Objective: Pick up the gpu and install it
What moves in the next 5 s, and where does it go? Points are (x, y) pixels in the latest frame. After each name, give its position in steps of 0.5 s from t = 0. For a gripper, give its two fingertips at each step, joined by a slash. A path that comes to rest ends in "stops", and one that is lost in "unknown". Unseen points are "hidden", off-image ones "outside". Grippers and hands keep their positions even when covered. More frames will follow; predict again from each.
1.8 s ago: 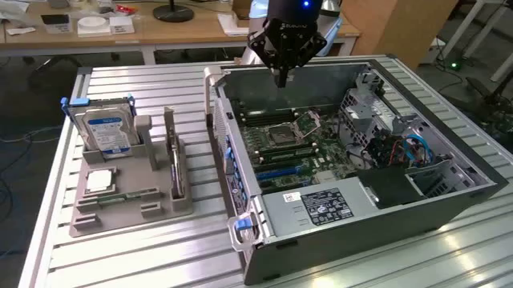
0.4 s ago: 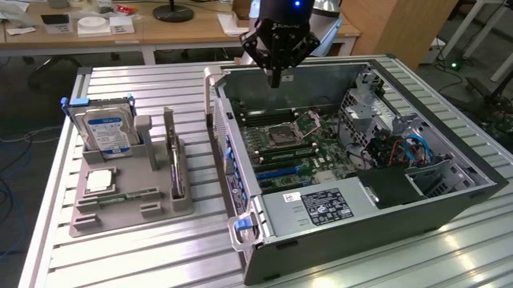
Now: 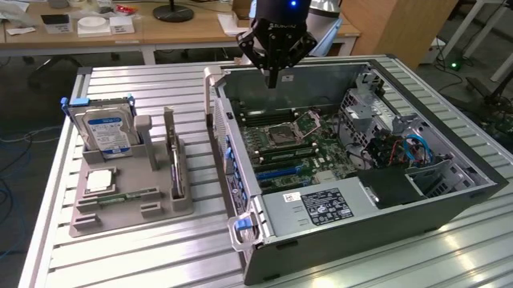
gripper: (270, 86)/(270, 86) (267, 86)/(267, 86) (263, 86)/(263, 86) (260, 86)/(259, 86) (249, 87)/(249, 87) (245, 88)/(245, 88) (243, 88)/(242, 88) (240, 88)/(240, 88) (237, 88)/(237, 88) (235, 89)/(235, 89) (232, 89)/(231, 89)

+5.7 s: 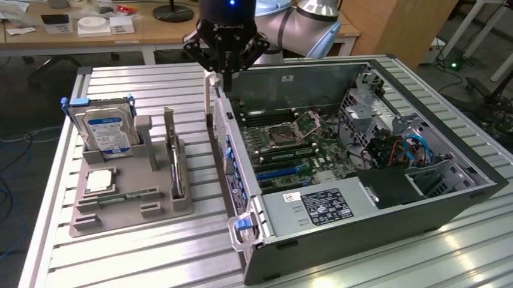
gripper: (226, 89)/(226, 89) (224, 89)/(223, 90) (221, 90)/(221, 90) (218, 90)/(218, 90) (216, 90)/(215, 90) (213, 90)/(213, 90) (212, 91)/(211, 91) (209, 91)/(209, 91) (206, 91)/(206, 91) (203, 92)/(203, 92) (200, 92)/(199, 92)

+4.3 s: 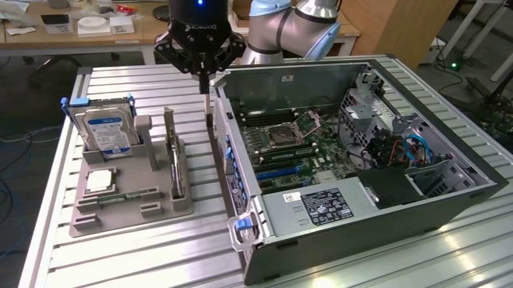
gripper: (205, 91)/(204, 91) (201, 92)/(200, 92) (197, 92)/(197, 92) (194, 92)/(193, 92) (190, 93)/(190, 93) (186, 93)/(185, 93) (182, 94)/(182, 94) (179, 94)/(178, 94) (175, 94)/(175, 94) (172, 95)/(172, 95) (169, 95)/(168, 95)

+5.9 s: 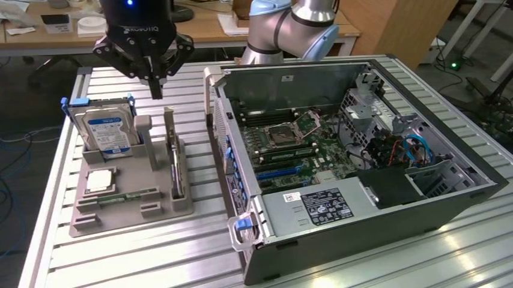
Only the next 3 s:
gripper: (158, 96)/(158, 96) (157, 96)/(157, 97) (157, 96)/(157, 97) (157, 96)/(157, 97) (161, 96)/(152, 97) (169, 95)/(144, 97) (173, 94)/(140, 96)

